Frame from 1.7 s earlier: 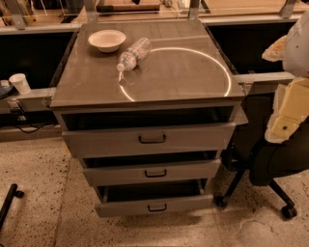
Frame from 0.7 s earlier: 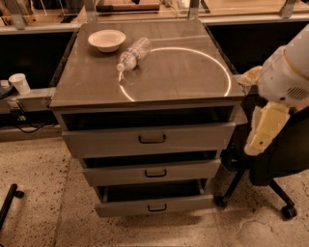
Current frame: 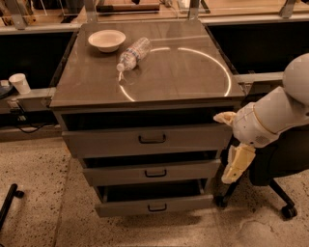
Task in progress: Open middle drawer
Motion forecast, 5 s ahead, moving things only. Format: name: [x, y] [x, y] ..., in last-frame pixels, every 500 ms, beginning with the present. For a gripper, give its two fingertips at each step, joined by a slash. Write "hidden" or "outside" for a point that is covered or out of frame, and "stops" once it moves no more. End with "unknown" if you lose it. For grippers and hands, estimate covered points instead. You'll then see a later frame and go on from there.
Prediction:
robot gripper: [214, 118]/[226, 181] [211, 119]/[225, 182] [207, 126]/[221, 188] [203, 136]/[216, 196] [198, 147]/[211, 205] [193, 150]/[209, 206] [189, 157]/[206, 209] [186, 164]/[205, 213] [186, 165]/[206, 214] [187, 167]/[205, 214] [190, 164]/[204, 210]

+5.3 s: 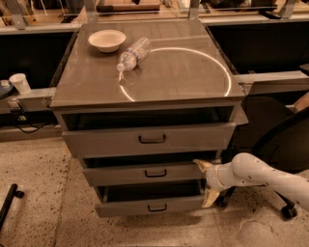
gray drawer with black handle: [152, 167] [152, 167] [152, 168] [152, 172] [152, 176] stops
robot gripper: [194, 161]/[204, 206] [194, 159]/[203, 201] [196, 159]/[201, 195] [196, 166]/[200, 190] [197, 173]/[199, 185] [196, 168]/[202, 193] [197, 157]/[208, 202] [192, 165]/[204, 208] [190, 177]/[202, 214] [189, 172]/[205, 218] [189, 176]/[203, 218]

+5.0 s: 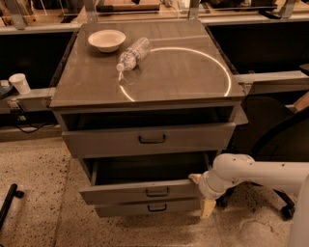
gray drawer with black handle: [153, 178] [153, 182] [154, 190] [154, 191] [154, 191] [154, 191] [154, 191] [154, 192] [154, 193] stops
robot gripper: [189, 176]/[203, 218] [191, 185]/[198, 211] [195, 201]/[199, 213] [196, 203]/[200, 214] [196, 203]/[200, 214] [196, 197]/[203, 218] [195, 181]/[213, 232] [196, 194]/[209, 230] [200, 205]/[207, 224] [202, 212]/[205, 219] [202, 212]/[205, 219]

